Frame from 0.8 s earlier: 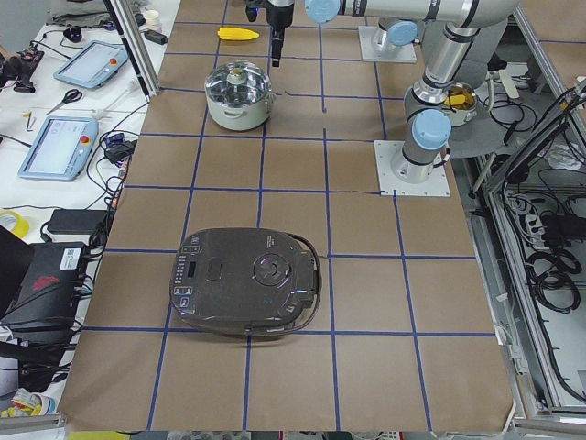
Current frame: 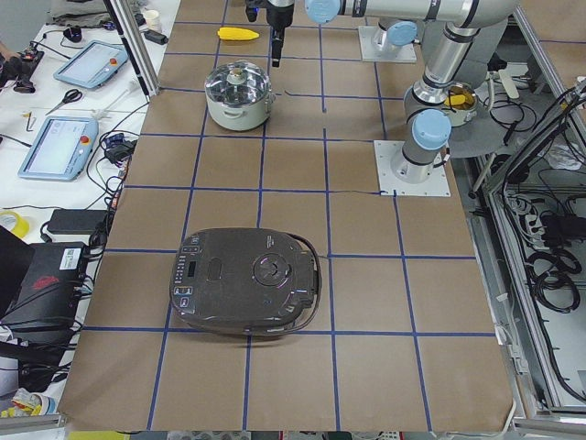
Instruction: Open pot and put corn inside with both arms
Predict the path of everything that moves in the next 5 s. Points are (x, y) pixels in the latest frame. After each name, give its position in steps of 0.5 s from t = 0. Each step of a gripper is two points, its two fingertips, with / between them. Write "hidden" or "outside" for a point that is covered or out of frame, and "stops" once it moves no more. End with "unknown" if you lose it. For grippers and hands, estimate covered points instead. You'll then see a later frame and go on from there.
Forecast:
right gripper: (276, 67)/(276, 61) (276, 66)/(276, 61) (277, 66)/(277, 61) (277, 67)/(277, 62) (277, 67)/(277, 62) (273, 69)/(273, 63) (258, 72)/(258, 66) (243, 75)/(243, 69) (235, 83)/(235, 75) (232, 82)/(233, 76) (233, 78)/(233, 74)

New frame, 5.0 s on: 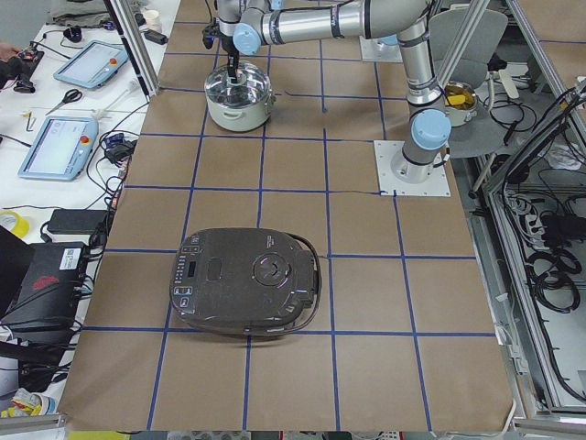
glass pot lid: (238, 82) (235, 78) (226, 84) (229, 111) (236, 144) (242, 170) (248, 177) (253, 184) stops
yellow corn cob: hidden hidden hidden hidden hidden (240, 71) (239, 81) (238, 91) stops
right gripper: (233, 78)/(233, 74) (230, 75)/(231, 71) (223, 80)/(223, 76) (225, 108)/(225, 104) (231, 143)/(232, 138) (237, 171)/(238, 165) (244, 178)/(244, 171) (250, 185)/(250, 178) (255, 156)/(255, 149) (260, 115)/(260, 108) (265, 73)/(265, 67)
left gripper: (237, 37)/(237, 31) (236, 35)/(236, 30) (234, 30)/(234, 26) (235, 42)/(235, 37) (237, 59)/(237, 54) (238, 69)/(238, 63) (238, 58)/(238, 52) (238, 47)/(238, 41) outside outside outside

